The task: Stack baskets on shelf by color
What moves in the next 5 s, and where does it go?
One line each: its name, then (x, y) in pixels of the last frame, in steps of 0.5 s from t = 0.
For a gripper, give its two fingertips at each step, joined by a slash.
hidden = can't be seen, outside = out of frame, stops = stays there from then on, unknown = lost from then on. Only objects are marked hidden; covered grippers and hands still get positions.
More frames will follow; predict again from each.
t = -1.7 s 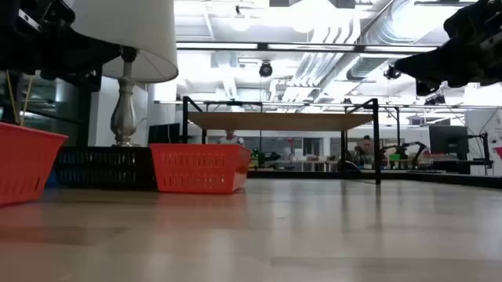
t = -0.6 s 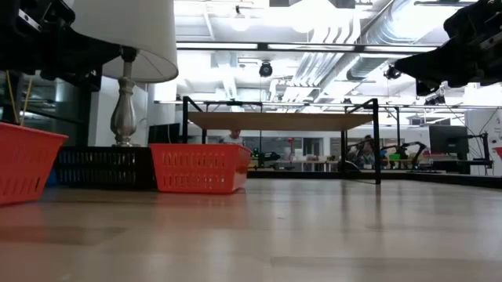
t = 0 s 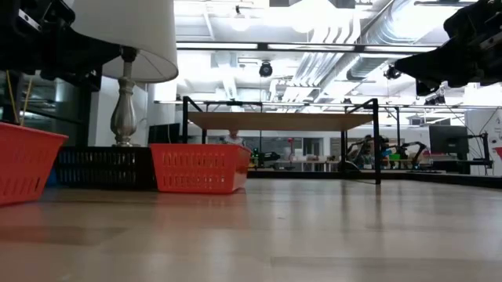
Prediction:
robot's left gripper: (119, 50)/(119, 50) (119, 50)/(119, 50) (119, 50)/(119, 50) (119, 50)/(119, 50) (119, 50)/(119, 50) (119, 50)/(119, 50) (119, 50)/(119, 50) (119, 50)/(119, 50) (118, 16)/(118, 15) (144, 38)/(137, 29) (141, 93)/(125, 84)

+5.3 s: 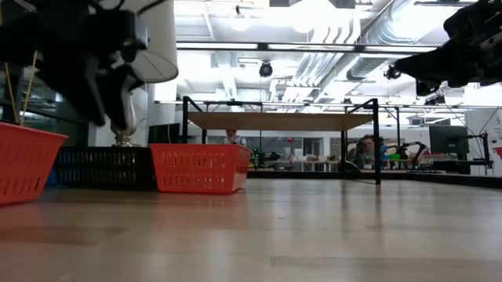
black plastic basket: (110, 168) (110, 168) (122, 136) (171, 95) (244, 49) (233, 72) (230, 81) (231, 99) stops
robot's left gripper: (121, 133)/(99, 131) (110, 177)/(87, 186) (108, 155)/(107, 156) (172, 58)/(172, 58) (215, 61)/(215, 61) (207, 77)/(207, 77) (208, 84)/(205, 85) (206, 88)/(199, 91) (216, 66)/(208, 74) (261, 46)/(262, 46) (280, 83)/(280, 83)

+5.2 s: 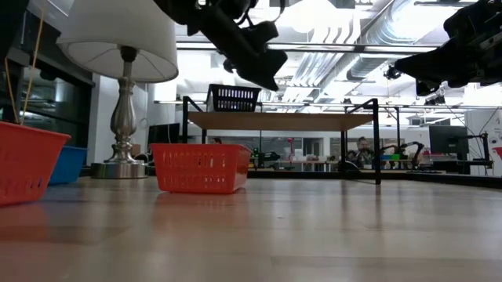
black plastic basket: (234, 99) (226, 100) (222, 101) (222, 101) (223, 101) (222, 102) (220, 103) (220, 103) (220, 103) (217, 102) (213, 101)
robot's left gripper: (276, 88)/(276, 88) (263, 96)/(263, 96) (260, 62)/(260, 62) (263, 83)/(263, 83) (267, 96)/(267, 96) (255, 104)/(255, 104) (247, 76)/(247, 76) (216, 84)/(216, 84) (206, 98)/(206, 98) (200, 98)/(200, 98) (197, 95)/(197, 95)

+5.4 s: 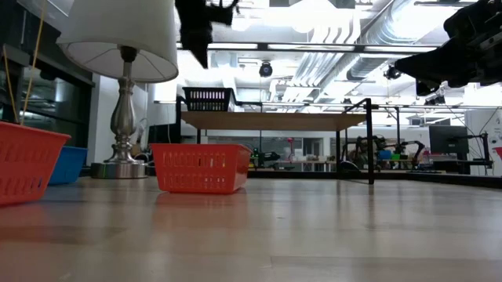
black plastic basket: hidden hidden hidden hidden hidden hidden hidden (3, 129) (177, 2) (192, 18) (207, 34)
robot's left gripper: (207, 66)/(207, 66) (202, 25)/(202, 24) outside outside outside outside outside outside outside (227, 17)/(227, 17) (207, 49)/(207, 49)

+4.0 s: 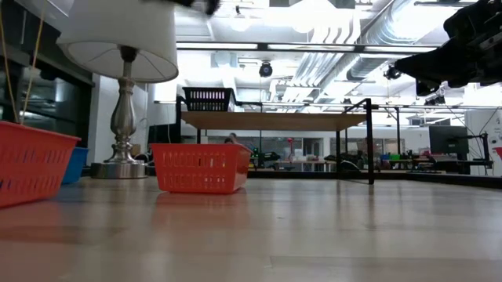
black plastic basket: (209, 100) (209, 100) (209, 100) (209, 100) (209, 100) (209, 100) (209, 100) (209, 100) (224, 98) stops
black plastic basket: (177, 2) (192, 18) (207, 34) (223, 51) (222, 58) (225, 63) (223, 65) (217, 70) (225, 80) (223, 91) (222, 93)
robot's left gripper: outside (227, 17)/(227, 17) (207, 49)/(207, 49) (205, 54)/(205, 54) (205, 61)/(205, 61) (208, 65)/(208, 65) (205, 65)/(205, 65) (199, 69)/(199, 69) (206, 81)/(206, 81) (204, 80)/(207, 80) (214, 66)/(226, 64)

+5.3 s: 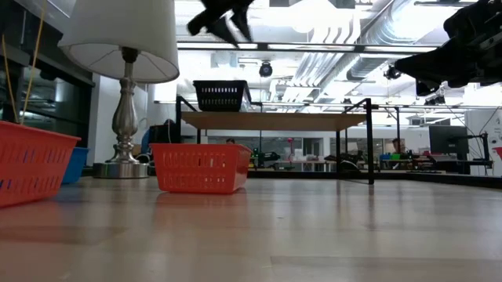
robot's left gripper: (242, 45)/(253, 40) outside outside outside outside outside outside outside outside stops
robot's right gripper: (396, 65)/(396, 65) (396, 65)/(396, 65) (396, 65)/(396, 65) (396, 65)/(396, 65) (396, 65)/(396, 65) (396, 65)/(396, 65) (396, 64)/(396, 64) (397, 16)/(397, 16) (371, 30)/(363, 43) (479, 29)/(450, 62) outside

